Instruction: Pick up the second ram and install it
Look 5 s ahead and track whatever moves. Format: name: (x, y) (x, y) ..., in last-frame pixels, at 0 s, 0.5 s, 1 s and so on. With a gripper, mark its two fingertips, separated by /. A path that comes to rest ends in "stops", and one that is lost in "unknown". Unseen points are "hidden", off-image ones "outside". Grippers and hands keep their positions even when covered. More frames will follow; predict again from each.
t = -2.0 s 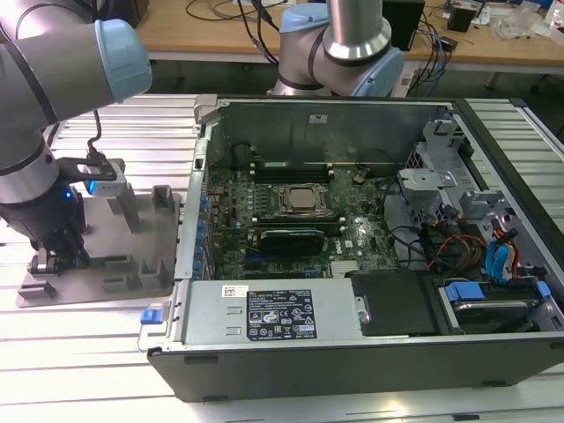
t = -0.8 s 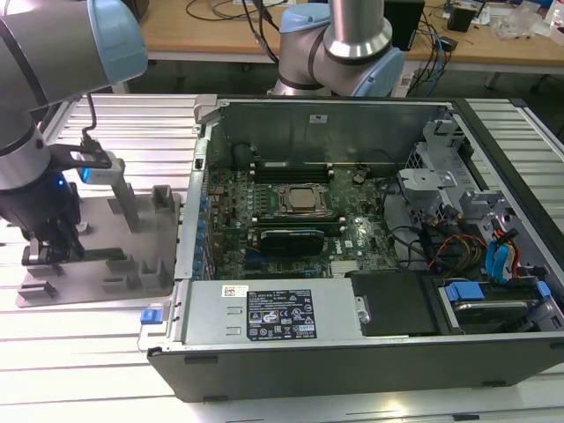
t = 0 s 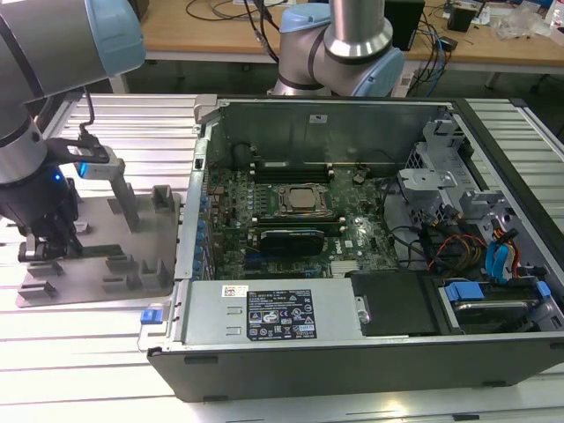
green RAM stick: (71, 253) (69, 250) (67, 246) (64, 242) (62, 240) (59, 235) (55, 231) (49, 223) (44, 216) (39, 210) (36, 206)
gripper: (70, 261)/(70, 262) (68, 258)/(68, 258) (66, 254)/(65, 254) (63, 250)/(63, 251) (62, 247)/(62, 248) (59, 243)/(59, 244) (55, 237)/(55, 238) (51, 230)/(50, 230) (47, 223)/(46, 224) (43, 217)/(42, 217) (40, 212)/(40, 213)

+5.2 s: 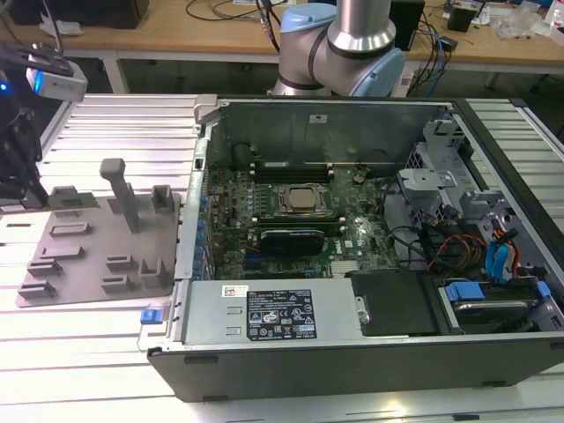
green RAM stick: (34, 204) (29, 196) (25, 190) (21, 185) (15, 176) (9, 167) (4, 159) (6, 158) (25, 157) (43, 157) (58, 157)
gripper: (39, 210)/(38, 211) (33, 202)/(33, 202) (29, 195)/(29, 196) (26, 189)/(25, 190) (22, 183)/(22, 184) (17, 175)/(16, 176) (10, 163)/(9, 164) (10, 163)/(10, 163) (32, 163)/(32, 163) (49, 163)/(48, 163) (68, 163)/(68, 163)

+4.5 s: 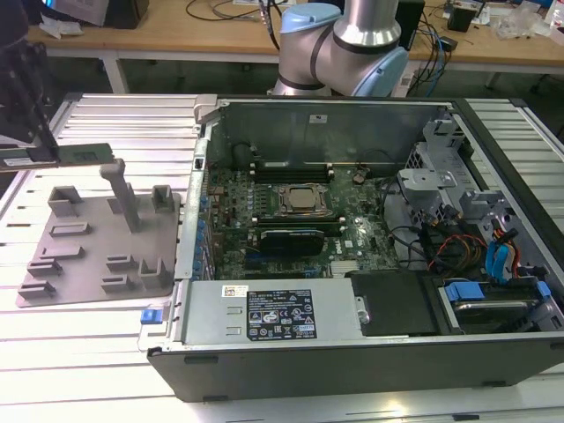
green RAM stick: (43, 157) (58, 157) (73, 157) (88, 157) (102, 157) (117, 157) (136, 157) (148, 157) (161, 157) (172, 157) (183, 157)
gripper: (49, 163)/(48, 163) (68, 163)/(68, 163) (86, 163)/(86, 163) (99, 163)/(99, 163) (117, 163)/(116, 163) (128, 162)/(128, 163) (141, 162)/(141, 163) (153, 162)/(153, 163) (165, 162)/(165, 163) (177, 162)/(177, 163) (187, 162)/(187, 163)

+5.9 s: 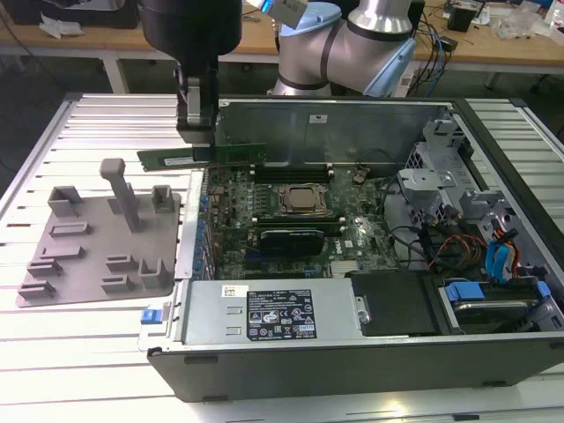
green RAM stick: (203, 157) (216, 156) (230, 153) (241, 150) (253, 141) (263, 136) (267, 144) (270, 153) (274, 161) (276, 167) (276, 167)
gripper: (208, 162)/(208, 163) (219, 161)/(219, 162) (235, 158)/(235, 159) (244, 155)/(244, 155) (258, 140)/(258, 141) (265, 143)/(265, 143) (271, 155)/(271, 156) (273, 165)/(273, 165) (274, 172)/(274, 172) stops

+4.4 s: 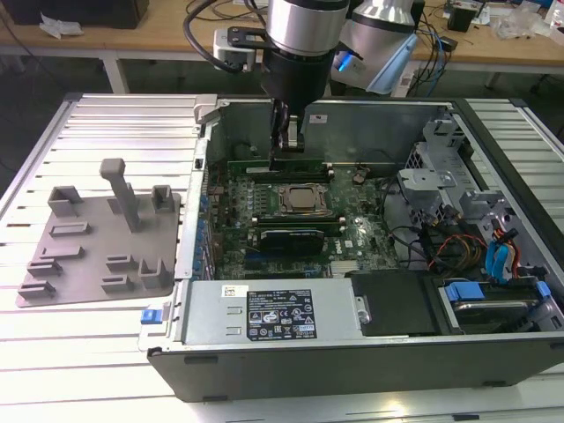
green RAM stick: (276, 167) (276, 167) (278, 167) (282, 169) (290, 177) (295, 186) (295, 193) (295, 198) (295, 201) (296, 204) (297, 207)
gripper: (274, 174)/(274, 174) (274, 174)/(274, 174) (274, 174)/(274, 174) (281, 175)/(281, 176) (292, 184)/(292, 185) (293, 193)/(293, 194) (293, 201)/(293, 202) (293, 205)/(293, 205) (292, 210)/(292, 211) (292, 215)/(292, 215) (294, 215)/(294, 216)

